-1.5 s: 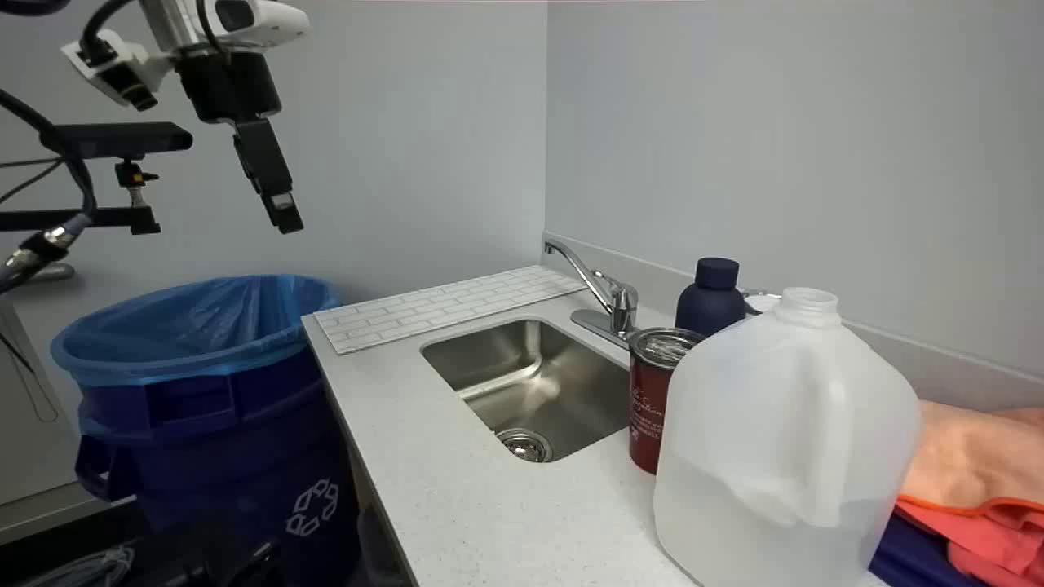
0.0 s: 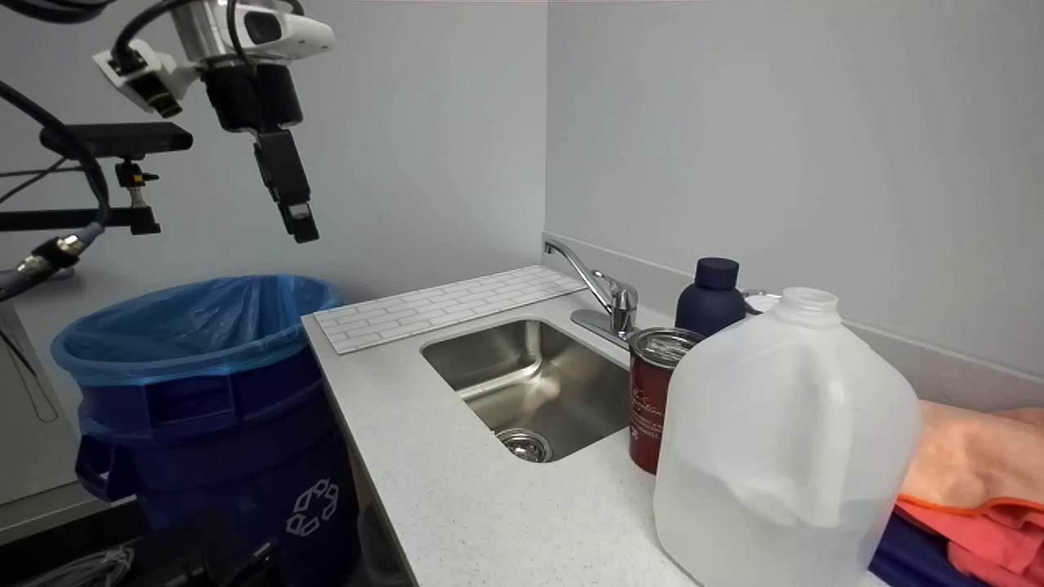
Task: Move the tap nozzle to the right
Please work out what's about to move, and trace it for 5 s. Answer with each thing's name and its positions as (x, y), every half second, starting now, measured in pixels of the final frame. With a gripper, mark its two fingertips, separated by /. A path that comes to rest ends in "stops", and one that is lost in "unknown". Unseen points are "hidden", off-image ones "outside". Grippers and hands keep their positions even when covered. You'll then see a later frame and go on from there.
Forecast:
gripper: (309, 238)/(300, 231) (343, 245)/(328, 236) (394, 261)/(372, 252) (397, 259)/(375, 250) (463, 259)/(429, 249) (504, 243)/(465, 232) (504, 242)/(466, 231) (520, 241)/(482, 230) (541, 222)/(499, 213) (546, 217)/(504, 206) (542, 226)/(503, 215)

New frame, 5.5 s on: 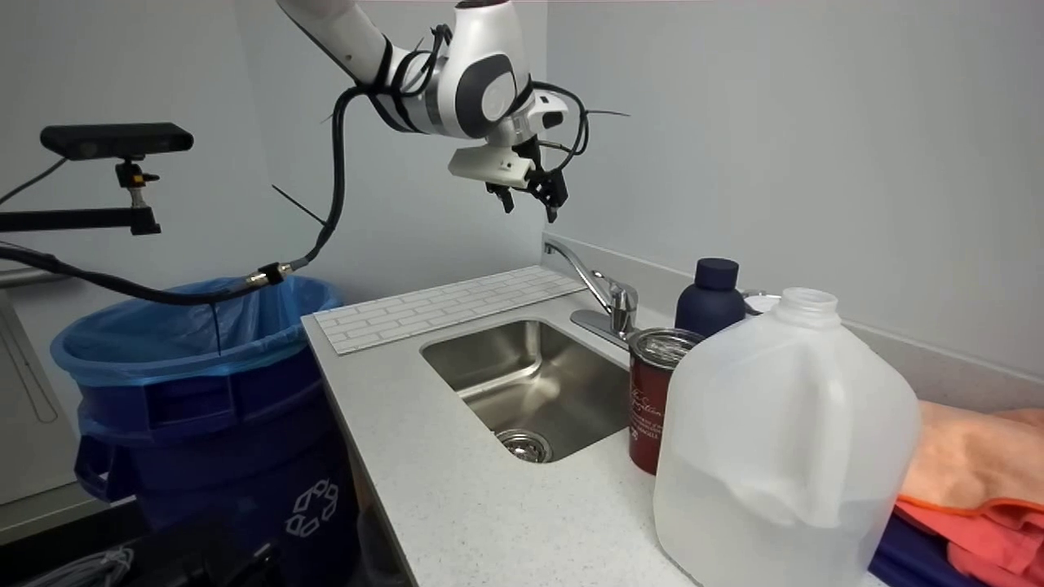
gripper: (551, 219)/(512, 211) (559, 211)/(519, 205) (564, 237)/(525, 230) (577, 257)/(540, 248) (548, 258)/(515, 240) (527, 254)/(498, 231) (561, 218)/(525, 206) (596, 235)/(558, 229) (587, 245)/(550, 236) (573, 251)/(541, 232) (562, 256)/(535, 230)

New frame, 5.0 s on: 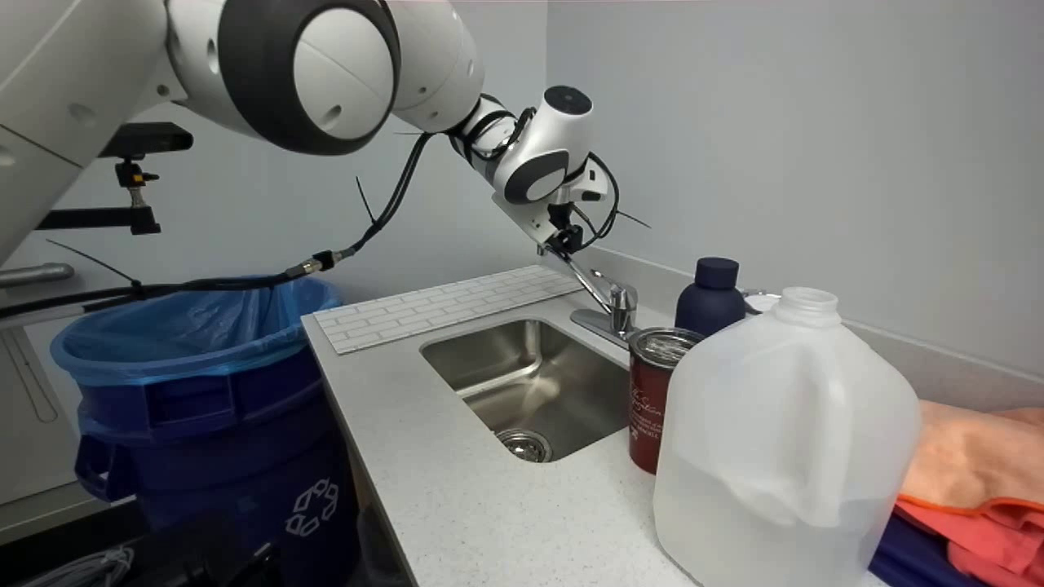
chrome tap nozzle: (579, 274) (565, 280) (563, 285) (563, 287) (563, 287) (563, 287) (564, 288) (566, 290) (568, 292) stops
gripper: (562, 256)/(535, 230) (545, 266)/(520, 236) (512, 270)/(486, 238) (490, 309)/(464, 276) (512, 317)/(480, 289) (523, 301)/(486, 280) (559, 298)/(520, 281) (588, 299)/(549, 282) (586, 303)/(549, 283) stops

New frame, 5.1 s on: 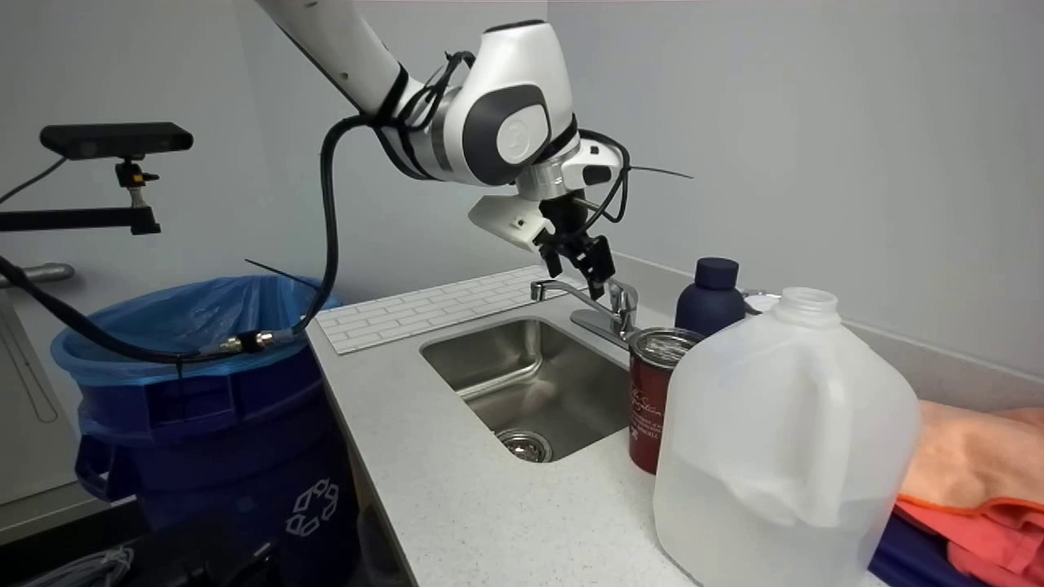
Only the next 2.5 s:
gripper: (595, 297)/(557, 277) (583, 247)/(544, 231) (566, 222)/(526, 209) (550, 225)/(512, 213) (538, 227)/(504, 214) (538, 227)/(505, 214)

